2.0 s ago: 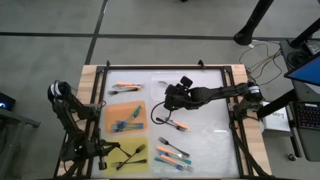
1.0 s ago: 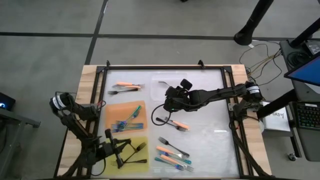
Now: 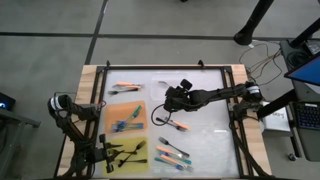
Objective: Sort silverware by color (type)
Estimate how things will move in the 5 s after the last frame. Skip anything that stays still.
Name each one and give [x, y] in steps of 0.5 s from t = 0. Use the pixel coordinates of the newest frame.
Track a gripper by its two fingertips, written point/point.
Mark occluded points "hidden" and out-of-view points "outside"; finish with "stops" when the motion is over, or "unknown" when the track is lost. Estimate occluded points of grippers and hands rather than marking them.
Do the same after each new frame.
black fork: [123, 152] [124, 159] [125, 161] [125, 164] stops
orange-handled fork: [177, 123] [177, 123] [177, 123] [177, 123] [177, 123] [177, 123] [177, 123] [177, 120] [175, 104] [174, 89] [174, 90]
robot's left gripper: [122, 147]/[123, 151] [121, 154]/[121, 159] [123, 164]/[122, 169] [126, 157]/[125, 160] [133, 139]/[133, 142] [133, 132]/[133, 136] [132, 131]/[132, 134] [131, 128]/[132, 131] [130, 121]/[131, 123] [131, 114]/[133, 117] [133, 117]/[134, 120]
robot's right gripper: [171, 92]/[172, 89] [173, 94]/[175, 91] [174, 93]/[175, 91] [173, 96]/[175, 94] [178, 115]/[179, 113] [177, 120]/[178, 118] [175, 124]/[176, 121] [175, 122]/[175, 121] [171, 108]/[171, 108] [172, 85]/[172, 84] [174, 102]/[175, 100]

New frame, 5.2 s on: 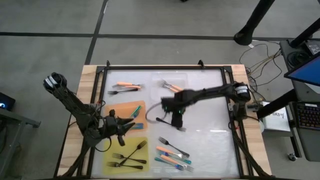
black fork: [171, 125] [171, 125] [171, 124] [170, 123] [161, 107] [153, 105] [149, 103] [146, 102] [145, 101] [142, 99] [137, 113]
robot's left gripper: [134, 120]/[135, 122] [135, 124]/[136, 127] [136, 128]/[137, 131] [136, 128]/[137, 131] [137, 123]/[138, 126] [140, 113]/[142, 116] [138, 107]/[141, 110] [140, 98]/[143, 101] [142, 99]/[142, 99] [142, 98]/[142, 98] [135, 109]/[135, 109]
robot's right gripper: [175, 117]/[176, 114] [172, 125]/[173, 123] [173, 126]/[173, 123] [172, 124]/[172, 124] [164, 104]/[164, 104] [151, 105]/[151, 105] [150, 98]/[150, 98] [147, 100]/[147, 100] [147, 99]/[147, 99] [148, 99]/[149, 97] [167, 104]/[169, 99]

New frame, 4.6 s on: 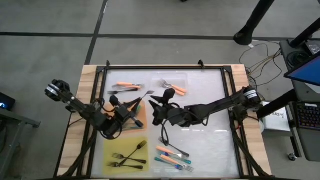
black fork: [141, 99] [135, 117] [134, 148] [130, 157] [131, 139] [127, 137] [124, 135] [116, 136] [116, 148] [123, 153] [125, 155]
robot's left gripper: [141, 98]/[141, 98] [134, 117]/[134, 117] [130, 149]/[130, 149] [125, 158]/[125, 158] [127, 140]/[127, 140] [122, 110]/[122, 110] [115, 123]/[115, 123] [120, 136]/[120, 136] [121, 151]/[121, 151] [124, 155]/[124, 155] [127, 156]/[127, 157]
robot's right gripper: [150, 100]/[151, 96] [170, 105]/[173, 101] [171, 108]/[173, 104] [171, 109]/[173, 105] [170, 108]/[172, 104] [169, 105]/[171, 102] [169, 103]/[171, 100] [169, 103]/[171, 100] [169, 103]/[171, 100] [171, 104]/[173, 101] [171, 111]/[173, 107]

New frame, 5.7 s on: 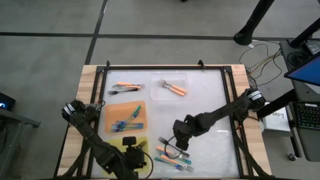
black fork: [174, 147] [174, 147] [173, 148] [173, 149] [173, 149] [174, 145] [173, 135] [168, 118] [162, 124] stops
robot's left gripper: [142, 153]/[142, 159] [141, 161]/[141, 166] [138, 163]/[139, 169] [138, 163]/[138, 168] [138, 163]/[138, 168] [138, 162]/[139, 168] [143, 154]/[144, 160] [143, 139]/[146, 144] [148, 126]/[152, 130] [147, 120]/[151, 124] [148, 119]/[149, 120]
robot's right gripper: [180, 137]/[182, 134] [176, 143]/[177, 139] [173, 147]/[174, 144] [172, 150]/[173, 146] [173, 150]/[174, 146] [174, 146]/[174, 146] [172, 135]/[172, 135] [167, 114]/[167, 114] [157, 122]/[157, 122] stops

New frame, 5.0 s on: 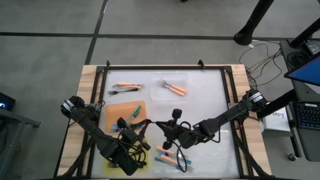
black fork: [161, 124] [155, 125] [148, 128] [138, 140] [132, 147] [132, 151] [135, 155] hidden hidden hidden hidden
orange-handled fork: [170, 152] [170, 152] [170, 152] [170, 152] [170, 152] [170, 152] [170, 152] [170, 152] [170, 152] [170, 152] [168, 141]
robot's left gripper: [147, 119]/[149, 120] [148, 119]/[148, 119] [152, 126]/[152, 126] [145, 146]/[145, 146] [129, 152]/[129, 152] [132, 156]/[132, 157] [148, 161]/[148, 164] [153, 169]/[154, 172] [151, 172]/[151, 175] [151, 171]/[151, 175] [153, 168]/[153, 172]
robot's right gripper: [157, 122]/[157, 122] [156, 124]/[157, 122] [161, 124]/[163, 119] [169, 124]/[170, 120] [174, 138]/[175, 134] [177, 144]/[177, 139] [179, 150]/[180, 146] [176, 154]/[177, 150] [174, 156]/[175, 152] [175, 152]/[176, 151] [172, 142]/[172, 142]

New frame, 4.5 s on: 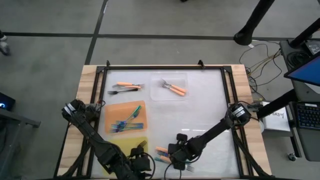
orange-handled fork: [170, 152] [167, 140] [169, 120] [171, 99] [171, 89] [170, 91] stops
robot's left gripper: [151, 171]/[151, 175] [153, 168]/[153, 171] [151, 152]/[152, 155] [150, 141]/[151, 145] [149, 140]/[150, 144] [150, 152]/[151, 155] [152, 159]/[152, 163] [151, 162]/[152, 166] stops
robot's right gripper: [175, 152]/[175, 151] [172, 141]/[172, 141] [174, 112]/[174, 112] [177, 86]/[177, 86] [174, 92]/[175, 89] [174, 129]/[174, 126] [175, 153]/[175, 149] [173, 159]/[173, 156] [172, 156]/[173, 153] [174, 154]/[174, 152] [175, 152]/[175, 152]

